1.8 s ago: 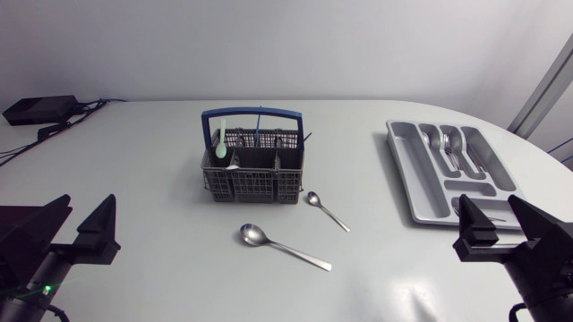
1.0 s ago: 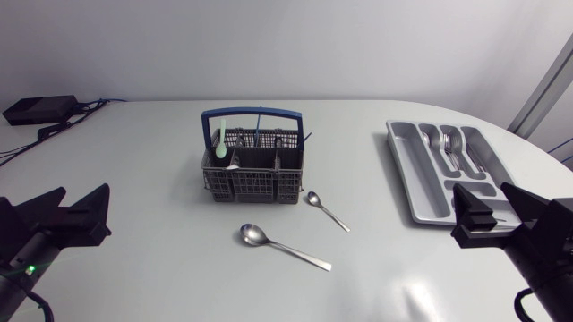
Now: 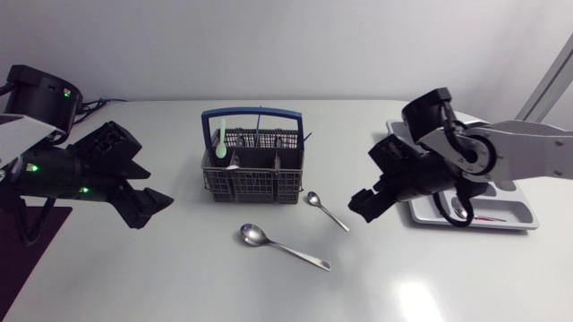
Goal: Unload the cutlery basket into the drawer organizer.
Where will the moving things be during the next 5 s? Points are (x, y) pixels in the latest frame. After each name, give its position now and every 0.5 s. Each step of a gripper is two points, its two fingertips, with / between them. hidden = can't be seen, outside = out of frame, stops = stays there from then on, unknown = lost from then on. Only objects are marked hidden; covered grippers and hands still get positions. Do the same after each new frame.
small metal spoon: (327, 209) (327, 209) (328, 209) (344, 215) (389, 208) (433, 208) (465, 216) (490, 218) (498, 215) (492, 215) (487, 215)
white plastic spoon: (244, 176) (244, 176) (244, 176) (244, 176) (244, 176) (244, 176) (244, 174) (246, 174) (252, 176) (261, 179) (271, 182)
robot's left gripper: (151, 174)/(174, 204) (178, 151)/(191, 186) (199, 148)/(205, 174) (225, 150)/(228, 168) (229, 157)/(231, 170) (230, 155)/(231, 169) (233, 155)/(234, 163) (235, 154)/(235, 154) (236, 148)/(236, 148) (233, 138)/(233, 139) (243, 160)/(243, 160)
robot's right gripper: (348, 210)/(375, 191) (325, 218)/(343, 201) (326, 217)/(332, 211) (344, 230)/(345, 229) (388, 210)/(388, 209) (434, 215)/(435, 214) (470, 223)/(471, 221) (498, 230)/(498, 228) (500, 214)/(500, 213) (499, 211)/(499, 208) (490, 191)/(497, 171)

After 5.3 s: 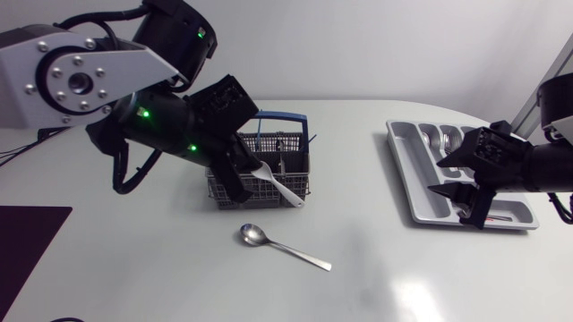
large metal spoon: (283, 247) (283, 247) (283, 247) (283, 247) (283, 247) (283, 247) (283, 247) (286, 247) (287, 246) (288, 244) (271, 243)
white plastic spoon: (277, 184) (295, 192) (301, 192) (299, 192) (296, 209) (381, 213) (435, 208) (477, 192) (495, 191) (507, 194) (510, 195)
robot's left gripper: (260, 166)/(261, 167) (282, 176)/(282, 176) (286, 176)/(286, 176) (281, 179)/(281, 179) (265, 151)/(282, 153) (214, 184)/(231, 190) (229, 225)/(243, 229) (243, 229)/(254, 232) (247, 226)/(255, 229) (250, 227)/(252, 228) (231, 238)/(232, 239)
robot's right gripper: (427, 192)/(436, 168) (332, 209)/(345, 181) (298, 203)/(309, 184) (294, 197)/(295, 194) (294, 215)/(295, 212) (371, 219)/(372, 217) (427, 214)/(428, 212) (466, 198)/(467, 196) (490, 196)/(491, 194) (495, 199)/(496, 197) (497, 199)/(498, 197)

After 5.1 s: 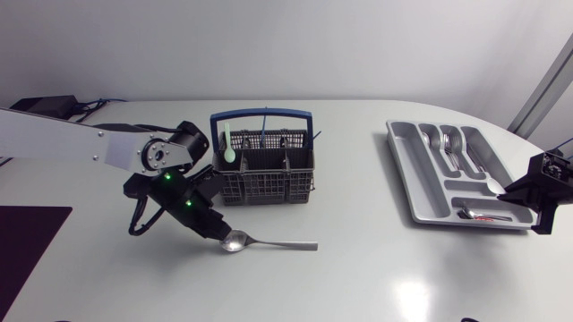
large metal spoon: (267, 242) (248, 242) (247, 234) (245, 225) (252, 218) (264, 213) (269, 210) (269, 208) (293, 211) (337, 205) (427, 165)
white plastic spoon: (510, 195) (496, 201) (488, 206) (480, 211) (476, 213) (476, 213) (476, 213) (476, 213) hidden hidden (476, 213)
robot's left gripper: (225, 239)/(225, 239) (205, 229)/(205, 229) (209, 211)/(209, 211) (206, 199)/(206, 199) (200, 185)/(200, 185) (219, 192)/(219, 192) (220, 189)/(220, 189) (220, 189)/(220, 189) (226, 177)/(232, 179) (210, 135)/(225, 138) (194, 142)/(209, 148)
robot's right gripper: (496, 200)/(497, 198) (487, 205)/(487, 203) (480, 217)/(481, 204) (477, 188)/(487, 154) (365, 200)/(377, 154) (282, 228)/(295, 186) (257, 225)/(265, 200) (257, 213)/(258, 210) (267, 225)/(267, 224) (327, 198)/(328, 198) (418, 161)/(418, 161)

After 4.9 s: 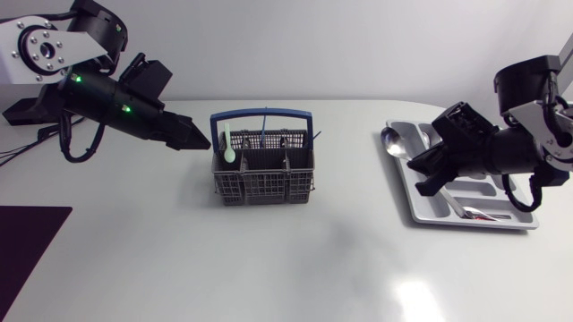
large metal spoon: (422, 171) (447, 143) (445, 146) (443, 148) stops
thin blue stick: (302, 151) (302, 151) (302, 151) (302, 151) (302, 151) (302, 151) (302, 151) (302, 151) (301, 151) (299, 149) (307, 135)
robot's left gripper: (196, 140)/(211, 146) (193, 148)/(209, 158) (191, 142)/(207, 155) (187, 143)/(203, 156) (183, 152)/(199, 163) (188, 160)/(202, 168) (190, 160)/(204, 168) (192, 158)/(205, 167) (192, 160)/(205, 168) stops
robot's right gripper: (406, 167)/(406, 167) (439, 140)/(439, 140) (436, 136)/(436, 136) (431, 150)/(432, 150) (429, 155)/(445, 156) (396, 141)/(414, 137) (335, 131)/(348, 126) (315, 140)/(324, 136) (314, 136)/(319, 134) (311, 135)/(314, 134) (314, 121)/(314, 121)

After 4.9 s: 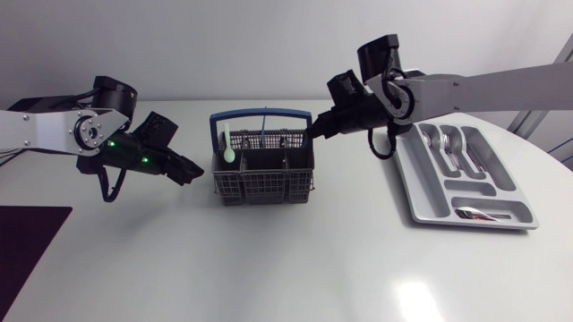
gray cutlery basket with blue handle: (263, 163) (263, 163) (263, 163) (263, 163) (263, 163) (263, 164) (264, 166) (265, 168) (264, 178) (263, 191) (263, 192)
mint green plastic spoon: (228, 145) (228, 145) (228, 145) (228, 145) (228, 145) (228, 146) (229, 147) (229, 149) (228, 157) (227, 167) (227, 167)
thin blue stick: (297, 144) (346, 100) (441, 140) (431, 155) (421, 170) (415, 180) stops
thin blue stick: (262, 137) (262, 137) (262, 137) (262, 137) (262, 137) (262, 137) (263, 139) (263, 140) (264, 148) (266, 159) (267, 160)
robot's left gripper: (192, 164)/(205, 172) (195, 160)/(209, 169) (196, 162)/(209, 171) (196, 163)/(209, 173) (196, 166)/(209, 176) (194, 165)/(207, 174) (195, 163)/(208, 170) (207, 167)/(219, 174) (205, 181)/(217, 190) (190, 184)/(202, 195) (194, 211)/(200, 222)
robot's right gripper: (313, 129)/(313, 129) (361, 85)/(362, 85) (457, 121)/(457, 121) (452, 161)/(452, 161) (418, 148)/(418, 148) (406, 149)/(419, 148) (337, 153)/(353, 146) (314, 166)/(318, 164) (317, 184)/(319, 183) (333, 188)/(336, 187) (330, 149)/(332, 149)

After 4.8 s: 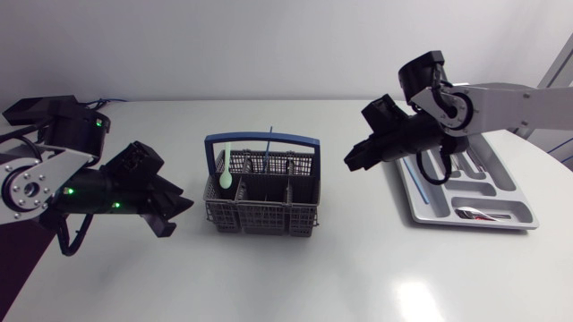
gray cutlery basket with blue handle: (263, 191) (262, 194) (264, 198) (274, 207) stops
mint green plastic spoon: (227, 167) (227, 167) (234, 165) (259, 160) stops
thin blue stick: (266, 159) (268, 161) (274, 166) (292, 181) (293, 181) (292, 179) (290, 176) (289, 175) (286, 171) stops
robot's left gripper: (183, 192)/(194, 205) (207, 223)/(211, 231) (210, 212)/(215, 219) (218, 189)/(223, 195) (204, 178)/(212, 189) (202, 185)/(212, 199) (204, 190)/(213, 204) stops
robot's right gripper: (344, 163)/(346, 162) (314, 149)/(316, 148) (309, 168)/(311, 167) (324, 202)/(325, 202) (309, 182)/(321, 173) (301, 170)/(308, 165) (297, 170)/(305, 165) (295, 164)/(299, 162) (291, 163)/(291, 163) (282, 166)/(294, 159) (284, 160)/(285, 160)

